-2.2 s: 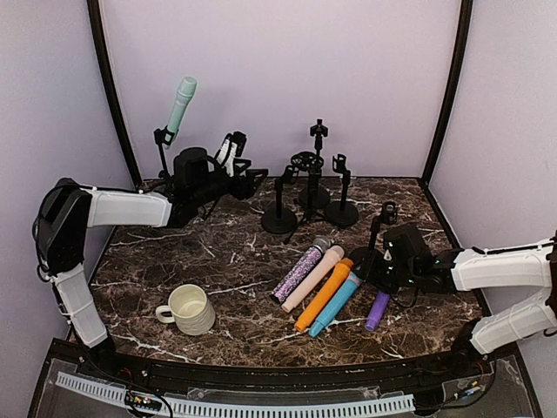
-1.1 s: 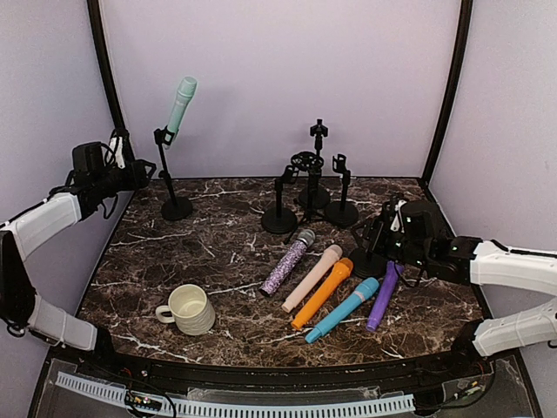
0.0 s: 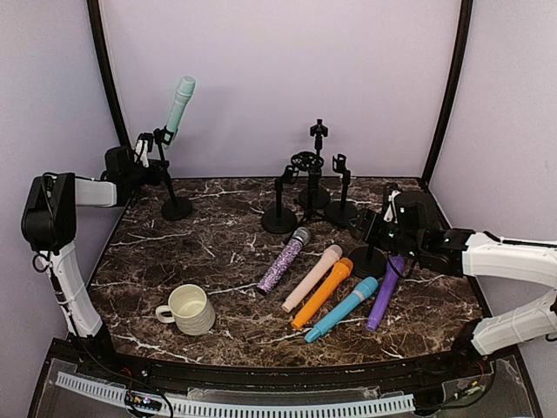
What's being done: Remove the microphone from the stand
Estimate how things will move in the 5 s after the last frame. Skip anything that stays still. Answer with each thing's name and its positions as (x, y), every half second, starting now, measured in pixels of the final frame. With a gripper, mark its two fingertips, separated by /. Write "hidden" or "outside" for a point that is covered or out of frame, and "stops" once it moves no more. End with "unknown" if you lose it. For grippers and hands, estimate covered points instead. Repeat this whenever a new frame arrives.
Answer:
mint green microphone: (179, 111) (190, 114) (222, 118) (241, 128) (257, 136) (267, 139) (274, 141) stops
black round-base microphone stand: (172, 182) (172, 181) (198, 194) (220, 210) (238, 223) (242, 223) stops
robot's left gripper: (163, 163)/(167, 163) (168, 163)/(172, 163) (193, 172)/(197, 173) (226, 191)/(230, 192) (230, 202)/(234, 202) (232, 201)/(247, 201) (215, 193)/(240, 196) (177, 166)/(197, 171) (179, 170)/(197, 180) (179, 171)/(197, 183) (183, 179)/(201, 192)
robot's right gripper: (346, 219)/(367, 228) (344, 216)/(365, 226) (345, 213)/(366, 223) (339, 213)/(359, 221) (336, 211)/(356, 219) (335, 210)/(355, 219) (330, 196)/(350, 204) (297, 142)/(321, 151) (268, 118)/(291, 126) (265, 115)/(281, 117) (270, 116)/(282, 118)

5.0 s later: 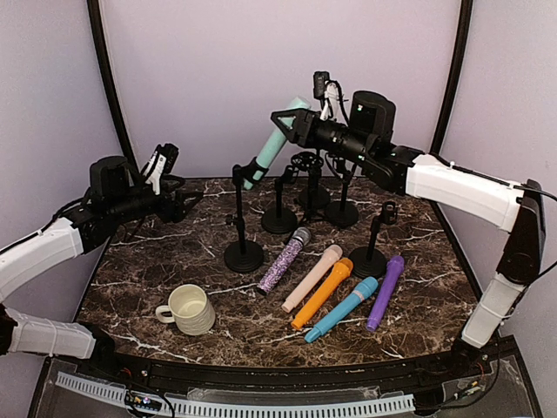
mint green microphone: (277, 142) (278, 148) (279, 154) stops
black round-base microphone stand: (243, 225) (246, 237) (252, 251) stops
glittery purple microphone: (284, 260) (287, 262) (293, 265) stops
robot's left gripper: (185, 181)/(202, 195) (208, 205)/(219, 225) (218, 230)/(227, 256) (233, 247)/(238, 270) (236, 242)/(241, 265) (237, 246)/(241, 265) (238, 247)/(241, 262) (239, 248)/(242, 259) (242, 252)/(244, 263) (242, 255)/(245, 265) (237, 227)/(246, 263)

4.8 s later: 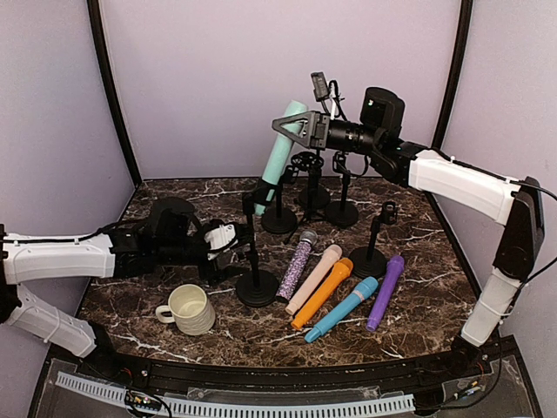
robot's left gripper: (240, 238)/(247, 270) (236, 233)/(244, 268) (240, 244)/(245, 267) (242, 253)/(243, 260) (243, 258)/(244, 263) (243, 260)/(245, 265) (243, 264)/(244, 267) (243, 265)/(245, 268) (240, 242)/(244, 255) (231, 255)/(237, 260) (234, 254)/(241, 256)
robot's right gripper: (273, 126)/(276, 127) (272, 129)/(280, 131) (282, 126)/(292, 130) (282, 126)/(293, 130) (282, 129)/(292, 132) (281, 130)/(292, 132) (280, 130)/(292, 132) (279, 130)/(291, 132) (282, 132)/(296, 133) stops

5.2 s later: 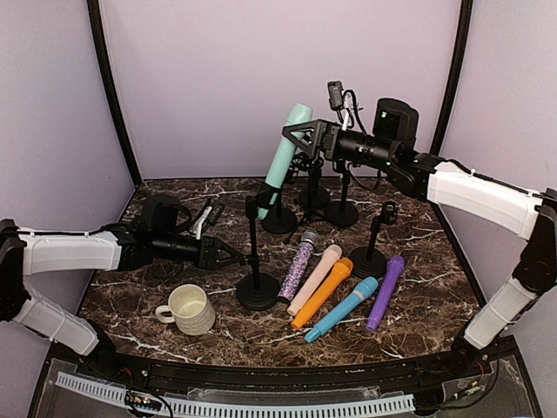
robot's left gripper: (236, 256)/(242, 257) (240, 256)/(243, 257) (241, 257)/(242, 257) (241, 257)/(243, 257) (221, 235)/(232, 239) (225, 248)/(232, 267) (243, 260)/(247, 277) (244, 251)/(248, 270) (245, 254)/(248, 269) (244, 257)/(246, 266) (244, 263)/(247, 268)

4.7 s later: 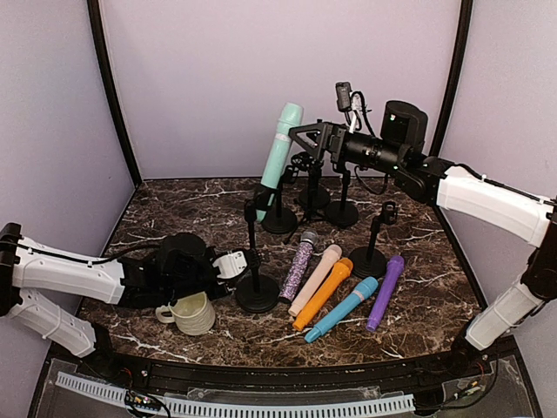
robot's left gripper: (243, 262)/(246, 269) (244, 264)/(246, 269) (240, 267)/(243, 271) (236, 261)/(244, 272) (234, 257)/(240, 262) (235, 261)/(238, 263) (234, 262)/(236, 262) (236, 263)/(237, 262) (229, 258)/(236, 258) (209, 220)/(221, 238) (233, 251)/(245, 279)

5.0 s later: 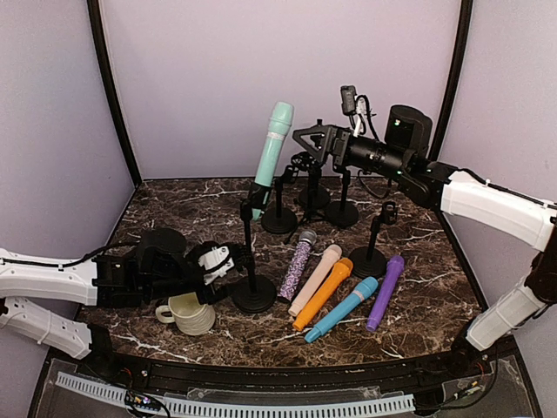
robot's left gripper: (234, 252)/(245, 280) (237, 257)/(245, 282) (237, 256)/(242, 272) (236, 261)/(241, 272) (236, 265)/(241, 275) (238, 271)/(243, 278) (235, 272)/(242, 283) (223, 251)/(236, 279) (229, 265)/(240, 289) (233, 267)/(239, 279) (234, 265)/(240, 277)

